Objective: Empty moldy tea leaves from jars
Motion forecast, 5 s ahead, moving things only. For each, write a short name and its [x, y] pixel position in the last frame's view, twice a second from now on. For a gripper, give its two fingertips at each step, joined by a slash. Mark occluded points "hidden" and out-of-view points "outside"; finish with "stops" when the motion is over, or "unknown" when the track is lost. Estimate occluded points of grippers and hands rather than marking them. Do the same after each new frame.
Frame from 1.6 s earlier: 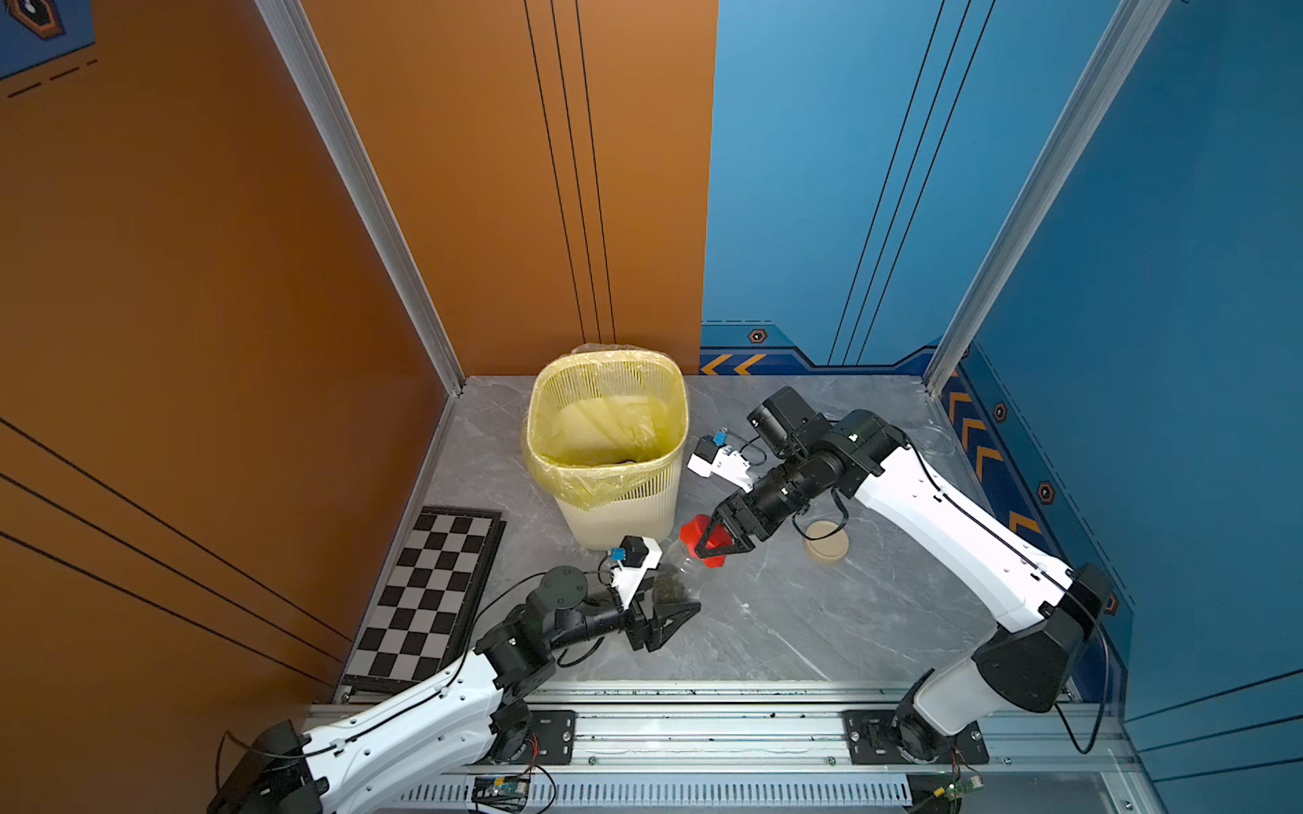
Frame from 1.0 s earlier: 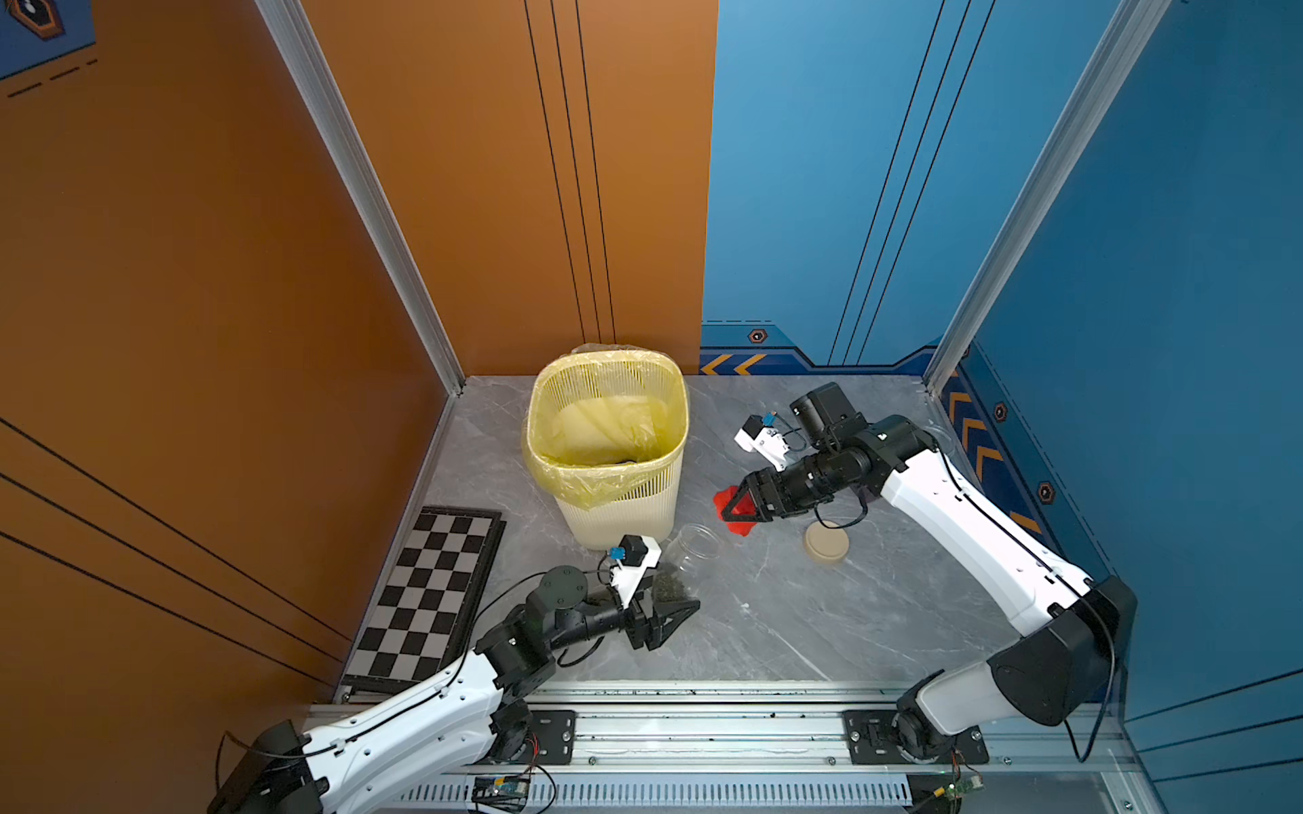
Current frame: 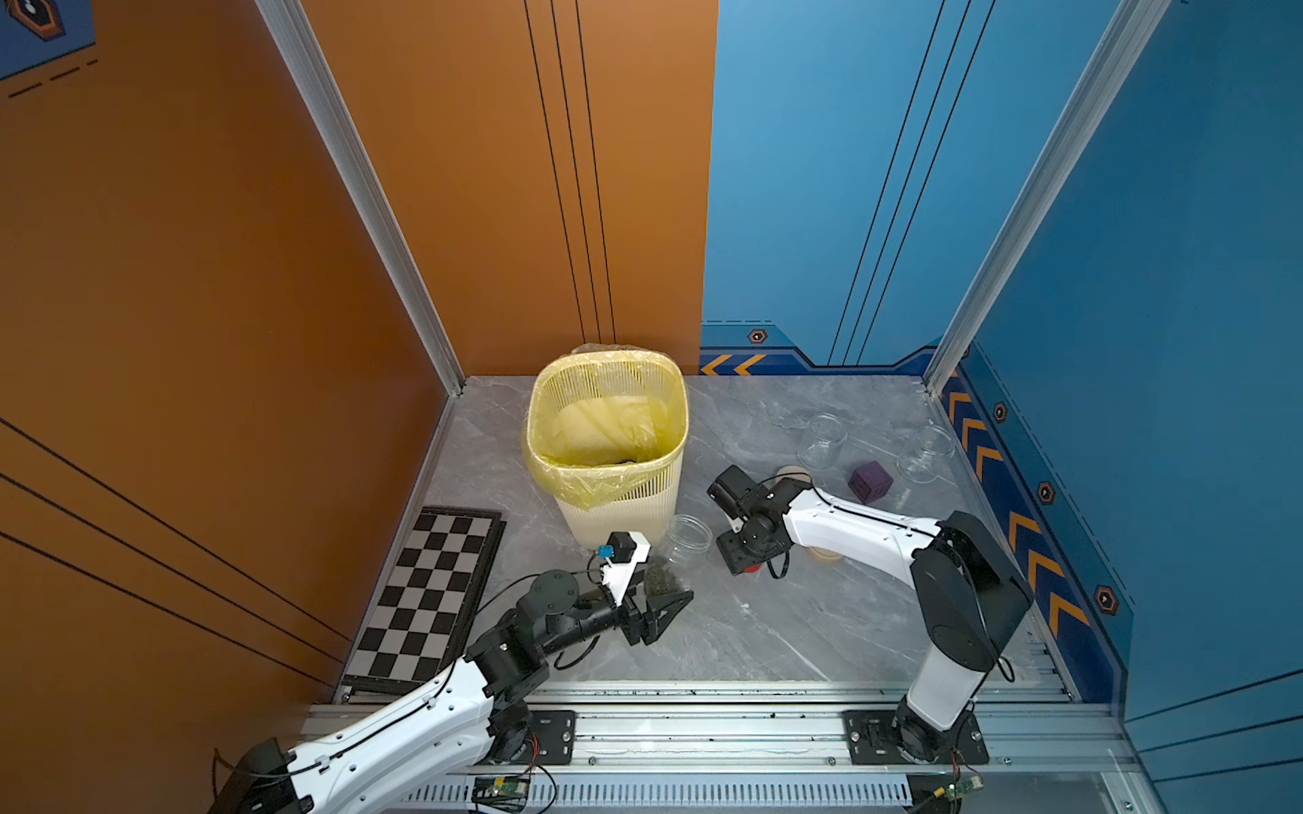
clear plastic jar: [674, 560] [675, 561] [675, 562] [676, 564] [670, 540] [607, 485] [583, 430] [561, 413] [548, 403] hidden hidden
robot's left gripper: [667, 561]/[691, 594] [665, 566]/[690, 598] [667, 571]/[693, 604] [666, 567]/[693, 600] [654, 542]/[685, 578] [586, 493]/[628, 520] [554, 443]/[600, 464] [516, 405]/[563, 440] [510, 384]/[545, 427] [510, 375]/[533, 423] [526, 366]/[525, 417]
robot's right gripper: [731, 561]/[761, 547] [727, 564]/[758, 550] [723, 567]/[762, 550] [722, 558]/[769, 542] [748, 530]/[797, 521] [743, 524]/[792, 516] [745, 506]/[792, 499] [745, 509]/[788, 504] [738, 509]/[777, 506] [734, 506]/[769, 504] [733, 506]/[766, 505]

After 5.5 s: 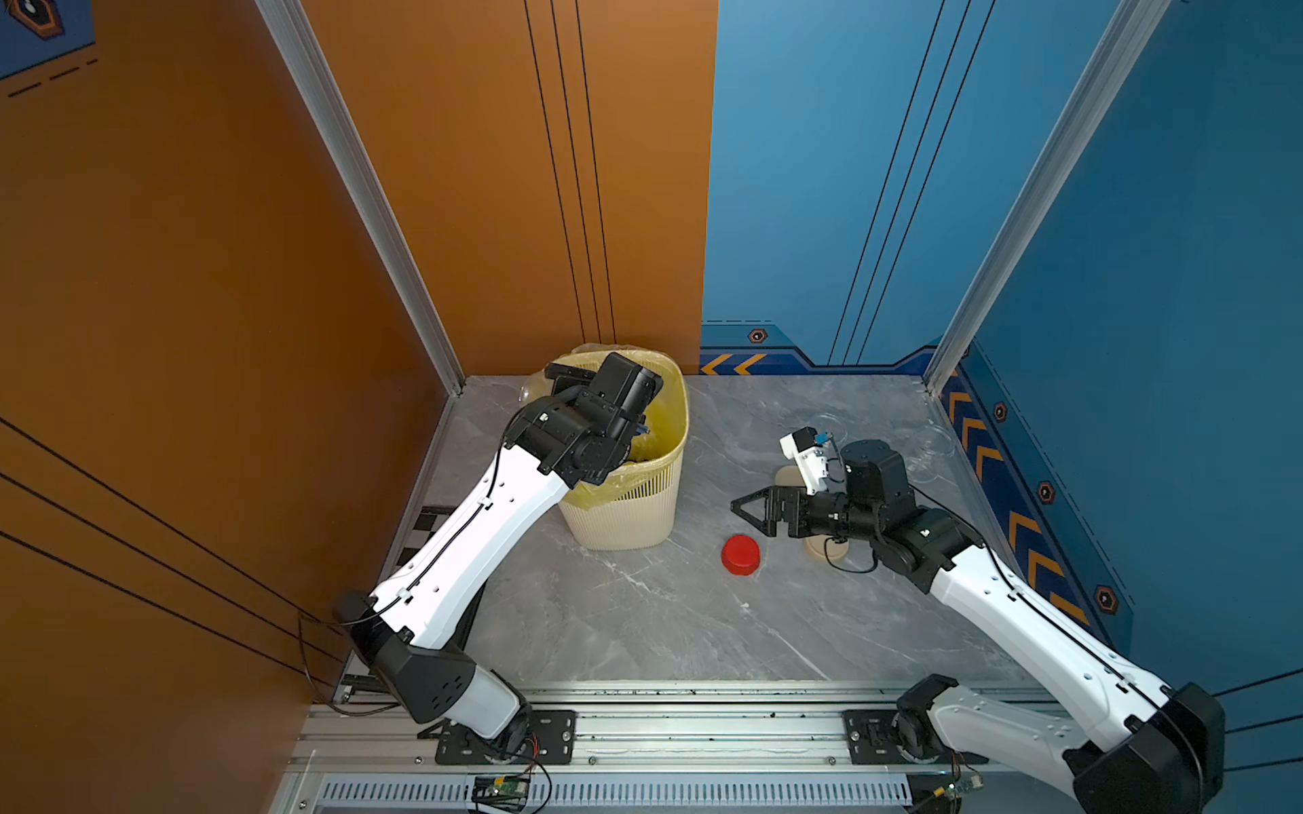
clear plastic jar: [566, 405] [556, 397] [562, 399] [550, 381] [555, 433] [571, 506] [578, 527] [584, 528] stops
robot's left gripper: [550, 371]/[538, 419] [539, 362]/[531, 410] [539, 363]/[536, 411] [500, 375]/[537, 414] [521, 441]/[566, 468] [557, 516]/[593, 543] [570, 536]/[603, 561] [579, 535]/[609, 561] stops
robot's right gripper: [733, 506]/[764, 505] [733, 506]/[764, 505] [731, 507]/[763, 506] [730, 507]/[764, 507] [723, 446]/[759, 448] [676, 439]/[707, 433] [613, 488]/[640, 468] [584, 510]/[611, 483] [578, 512]/[599, 490] stops

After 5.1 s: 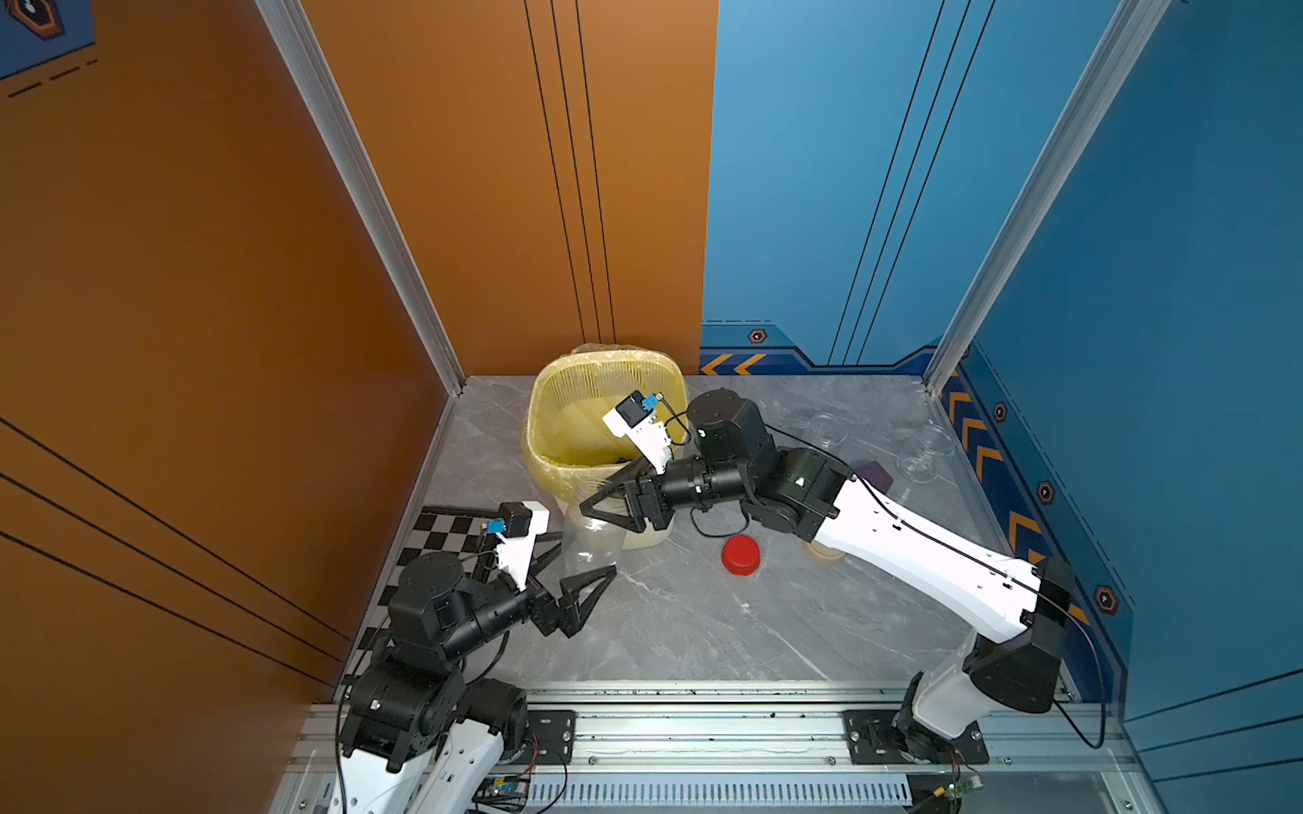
clear plastic jar: [590, 531] [660, 515] [739, 524] [754, 498] [745, 474] stops
robot's left gripper: [576, 536]/[615, 569] [570, 547]/[609, 586] [569, 536]/[613, 556] [574, 538]/[619, 559] [573, 536]/[618, 558] [572, 536]/[617, 558] [572, 536]/[617, 558] [572, 536]/[617, 558] [550, 530]/[601, 546] [465, 549]/[523, 529] [459, 523]/[506, 497]
robot's right gripper: [584, 507]/[600, 490] [651, 486]/[666, 470] [735, 494]/[759, 487] [737, 471]/[763, 469] [732, 444]/[758, 443] [728, 448]/[755, 446] [726, 450]/[757, 446] [715, 454]/[762, 448] [725, 456]/[774, 453] [760, 452]/[811, 454] [836, 478]/[896, 482]

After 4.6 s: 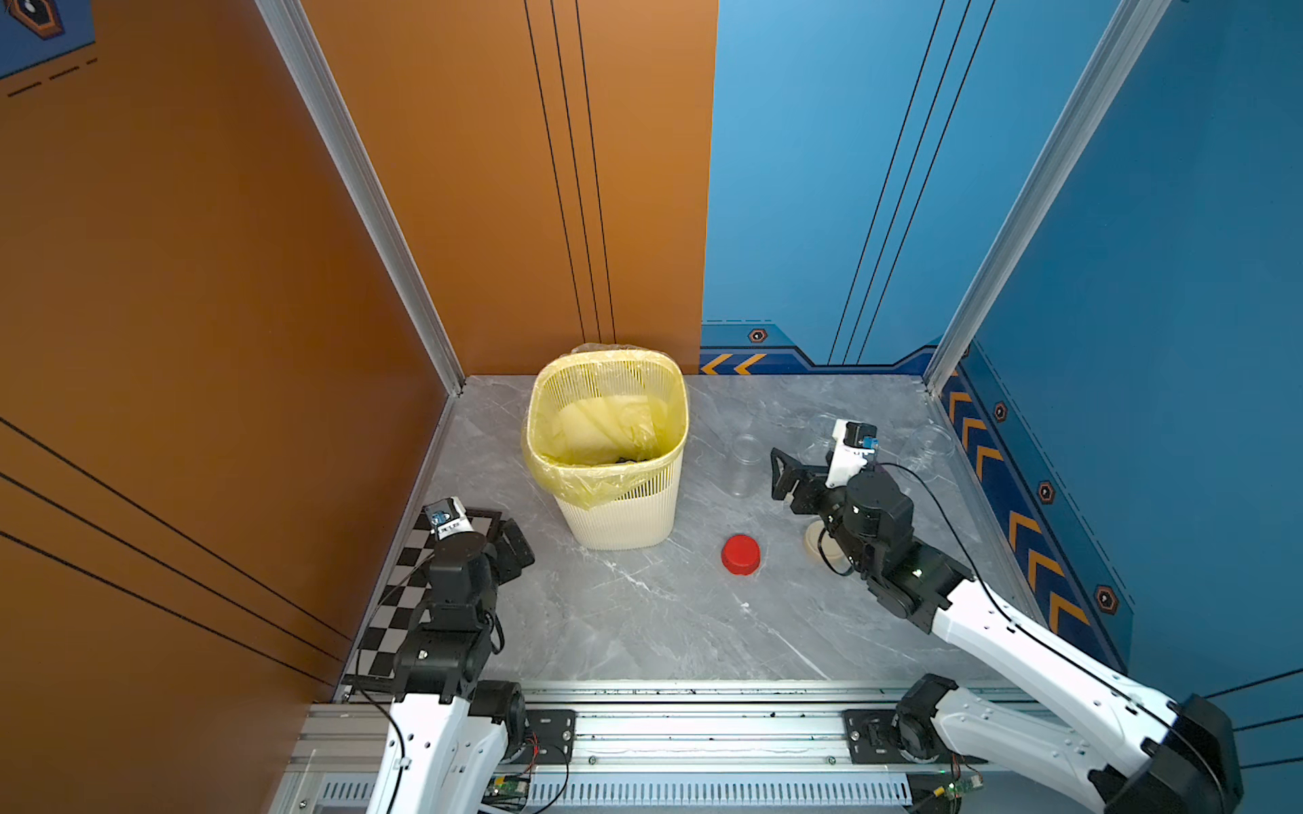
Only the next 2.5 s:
bin with yellow liner: [607, 444] [607, 444] [635, 440] stops
robot's left gripper: [455, 549]/[512, 523] [467, 511]/[515, 491] [531, 496]/[579, 500] [508, 496]/[557, 493] stops
robot's right gripper: [775, 452]/[827, 456] [849, 473]/[910, 481] [905, 477]/[963, 501] [899, 489]/[956, 510] [851, 499]/[905, 506] [852, 476]/[905, 484]

